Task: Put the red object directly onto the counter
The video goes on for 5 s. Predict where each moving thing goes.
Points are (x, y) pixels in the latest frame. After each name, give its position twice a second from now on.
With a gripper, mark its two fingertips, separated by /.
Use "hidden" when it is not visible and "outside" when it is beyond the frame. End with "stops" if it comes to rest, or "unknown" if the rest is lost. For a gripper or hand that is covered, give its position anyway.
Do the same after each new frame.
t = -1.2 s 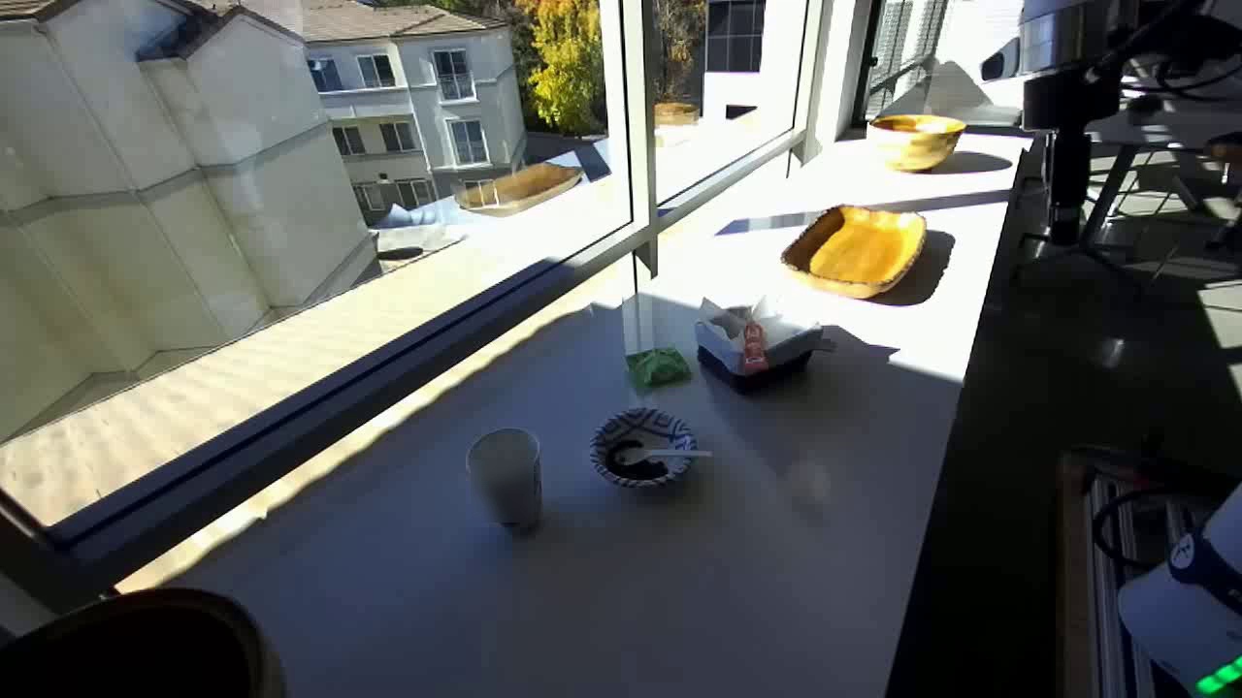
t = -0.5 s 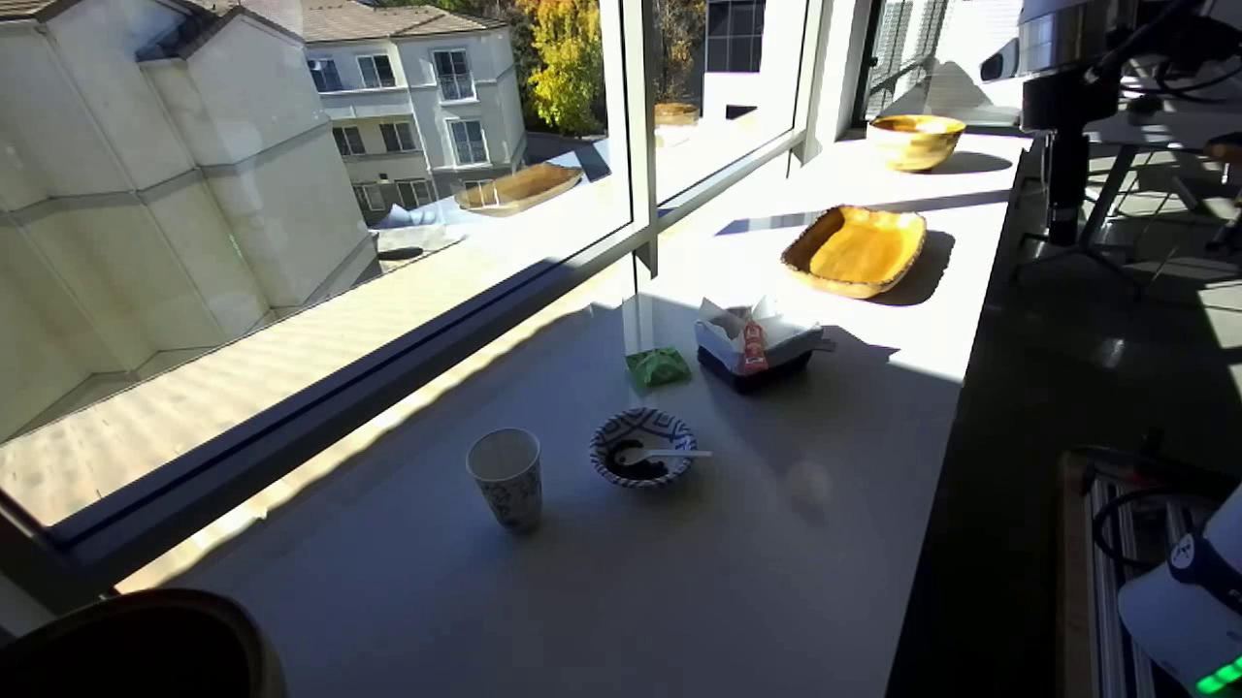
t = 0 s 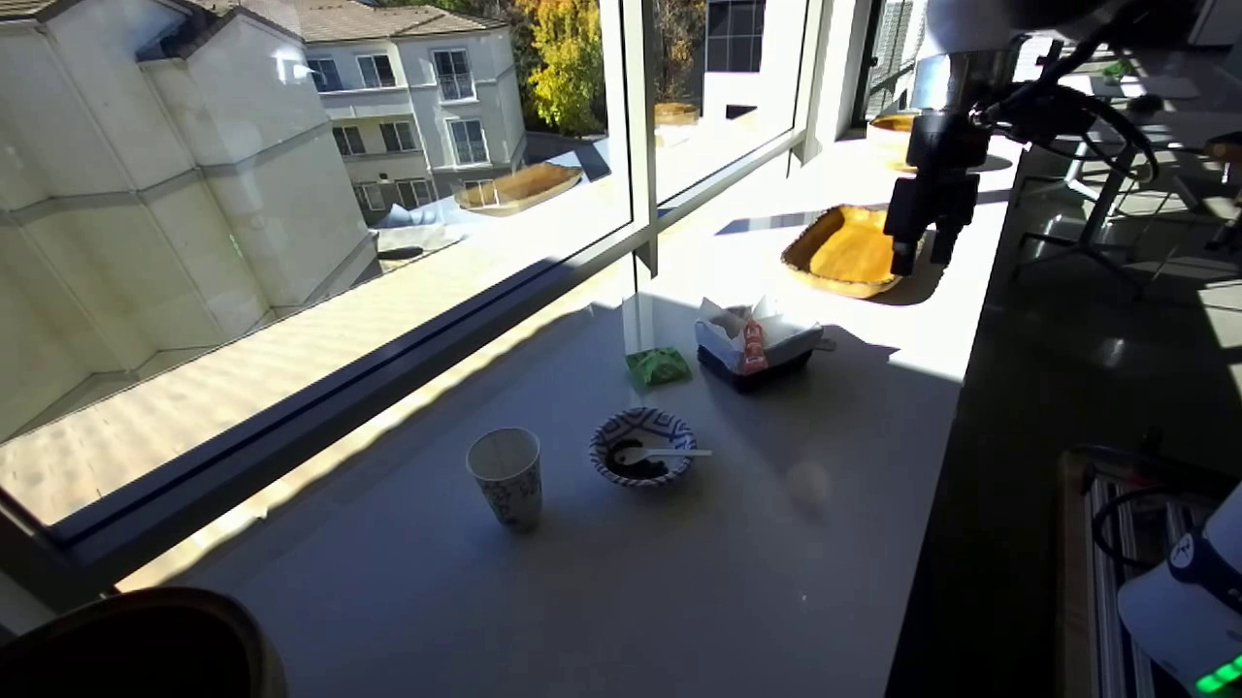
red wrapped snack stick: (753, 345) (753, 345) (753, 345) (753, 345) (753, 345) (756, 346) (766, 342) (781, 327) (804, 323) (796, 334) (740, 388)
gripper: (940, 264)/(904, 276) (852, 289)/(799, 287) (810, 299)/(756, 287) (788, 321)/(744, 311) (774, 331)/(748, 326) (771, 343)/(752, 340) (763, 341)/(754, 339) (783, 312)/(773, 311) (784, 324)/(775, 325) (782, 323)/(773, 324) (722, 369)/(715, 373)

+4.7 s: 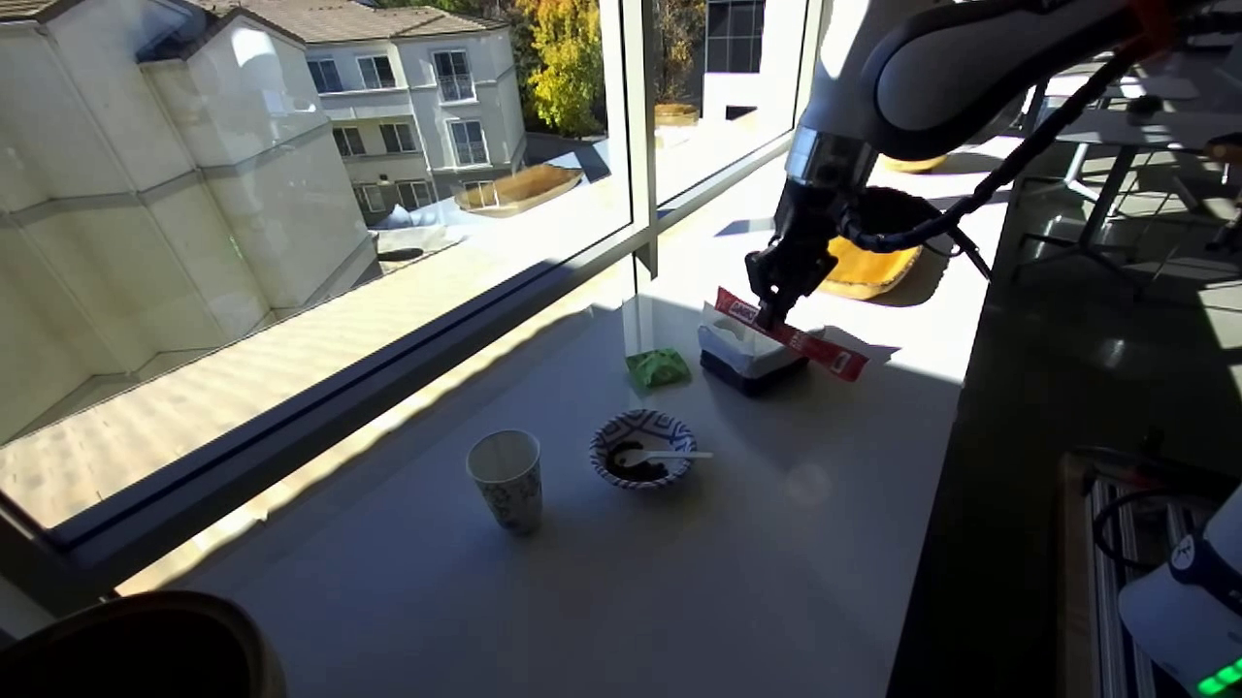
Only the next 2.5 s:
red wrapped snack stick: (790, 335) (715, 414) (644, 489) (611, 560) (605, 545) (627, 563)
gripper: (774, 324)/(765, 326) (696, 401)/(690, 407) (629, 485)/(627, 495) (611, 558)/(614, 570) (609, 539)/(615, 549) (608, 505)/(624, 539)

